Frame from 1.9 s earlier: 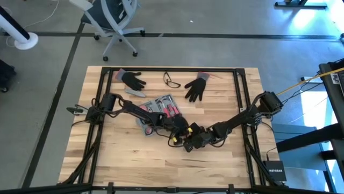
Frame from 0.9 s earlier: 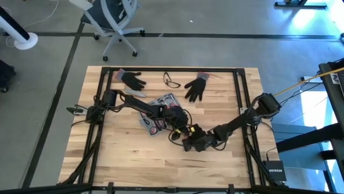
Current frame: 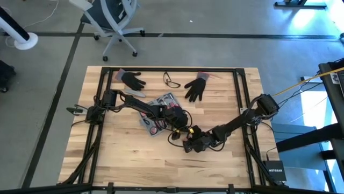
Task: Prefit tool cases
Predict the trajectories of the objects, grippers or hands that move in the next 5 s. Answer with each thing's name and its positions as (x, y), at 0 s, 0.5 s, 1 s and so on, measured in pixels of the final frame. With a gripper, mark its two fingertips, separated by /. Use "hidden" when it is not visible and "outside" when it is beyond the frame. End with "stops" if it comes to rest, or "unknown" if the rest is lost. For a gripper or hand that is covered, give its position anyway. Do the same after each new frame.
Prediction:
robot's left gripper: (189, 132)/(189, 132) (190, 127)/(190, 127) (190, 127)/(190, 127) (190, 126)/(190, 126) (190, 126)/(190, 126) (190, 126)/(190, 126) (185, 122)/(185, 122) (173, 123)/(173, 123) (161, 113)/(161, 113) (154, 114)/(154, 114) (148, 117)/(148, 117)
robot's right gripper: (187, 143)/(187, 143) (188, 140)/(188, 140) (187, 139)/(187, 139) (187, 139)/(187, 139) (187, 141)/(187, 141) (187, 140)/(187, 140) (188, 137)/(190, 136) (188, 136)/(193, 130) (192, 132)/(198, 127) (183, 137)/(191, 135) (181, 135)/(190, 134)

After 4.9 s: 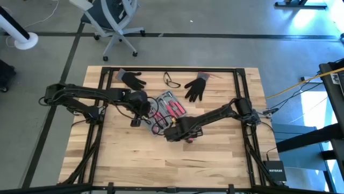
robot's right gripper: (181, 137)/(190, 136) (182, 139)/(191, 138) (184, 137)/(193, 136) (188, 138)/(196, 137) (185, 138)/(193, 136) (186, 140)/(192, 138) (188, 139)/(190, 138) (186, 138)/(192, 137) (184, 136)/(191, 134) (183, 138)/(190, 136) (184, 139)/(191, 137)

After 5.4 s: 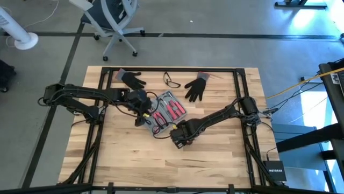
hex key set in pink holder: (188, 140) hidden hidden hidden hidden hidden hidden hidden hidden hidden (157, 114)
robot's left gripper: (151, 115)/(151, 115) (149, 117)/(149, 117) (150, 117)/(150, 117) (150, 117)/(150, 117) (150, 117)/(150, 117) (150, 117)/(150, 117) (150, 117)/(150, 117) (150, 117)/(150, 117) (150, 116)/(150, 116) (149, 111)/(149, 111) (141, 110)/(141, 110)
robot's right gripper: (185, 141)/(191, 137) (185, 143)/(191, 139) (185, 143)/(191, 139) (185, 142)/(191, 138) (187, 143)/(191, 140) (187, 143)/(191, 140) (186, 142)/(190, 139) (187, 142)/(191, 139) (188, 141)/(192, 138) (184, 138)/(188, 135) (166, 125)/(170, 123)

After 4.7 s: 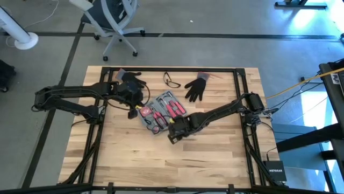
hex key set in pink holder: hidden (157, 114) hidden hidden hidden (149, 118) (149, 119) (149, 119) (149, 119) (149, 119) (144, 121)
robot's left gripper: (145, 106)/(145, 106) (140, 116)/(140, 116) (138, 122)/(138, 122) (133, 126)/(133, 126) (135, 125)/(135, 125) (135, 126)/(135, 126) (135, 126)/(135, 126) (135, 125)/(135, 125) (127, 116)/(127, 116) (132, 116)/(132, 116) (138, 114)/(138, 114)
robot's right gripper: (178, 136)/(182, 133) (162, 120)/(166, 119) (156, 117)/(159, 115) (156, 121)/(160, 119) (152, 119)/(156, 118) (151, 120)/(155, 119) (146, 116)/(152, 116) (158, 108)/(161, 106) (178, 87)/(178, 87) (176, 95)/(176, 95) (177, 103)/(177, 103)

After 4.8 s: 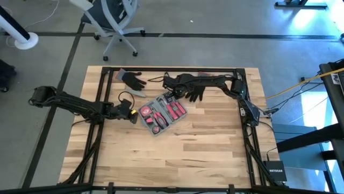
grey tool case with pink tools: (162, 113) (154, 124) (154, 127) (155, 128) (155, 128) (156, 128) (156, 128) (158, 128) stops
hex key set in pink holder: (149, 119) (137, 124) (136, 127) (137, 127) (137, 127) (137, 127) (138, 128) stops
robot's left gripper: (137, 114)/(137, 114) (138, 115)/(138, 115) (138, 117)/(138, 117) (136, 116)/(136, 116) (133, 114)/(133, 114) (132, 114)/(132, 114) (132, 114)/(132, 114) (132, 115)/(132, 115) (132, 115)/(132, 115) (131, 114)/(131, 114) (128, 120)/(128, 120)
robot's right gripper: (177, 98)/(177, 98) (176, 117)/(176, 117) (179, 123)/(179, 123) (183, 119)/(183, 119) (165, 127)/(165, 127) (166, 134)/(166, 134) (165, 128)/(165, 128) (167, 124)/(167, 124) (179, 126)/(179, 126) (179, 125)/(179, 125) (151, 126)/(151, 126)

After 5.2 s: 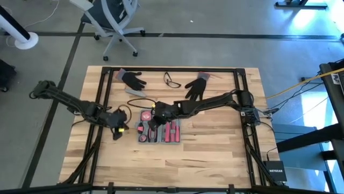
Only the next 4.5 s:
hex key set in pink holder: (140, 128) (140, 128) (140, 128) (142, 128) (144, 128) (144, 128) (144, 128) (144, 128) (144, 128) (148, 128)
robot's left gripper: (128, 127)/(128, 127) (135, 133)/(135, 133) (138, 134)/(138, 134) (143, 130)/(143, 130) (149, 127)/(149, 127) (139, 123)/(139, 123) (132, 124)/(132, 124) (132, 127)/(132, 127) (137, 132)/(137, 132) (143, 134)/(143, 134)
robot's right gripper: (151, 122)/(151, 122) (163, 115)/(163, 115) (166, 107)/(166, 107) (166, 106)/(166, 106) (166, 108)/(166, 108) (165, 111)/(165, 111) (148, 127)/(148, 127) (147, 128)/(151, 127) stops

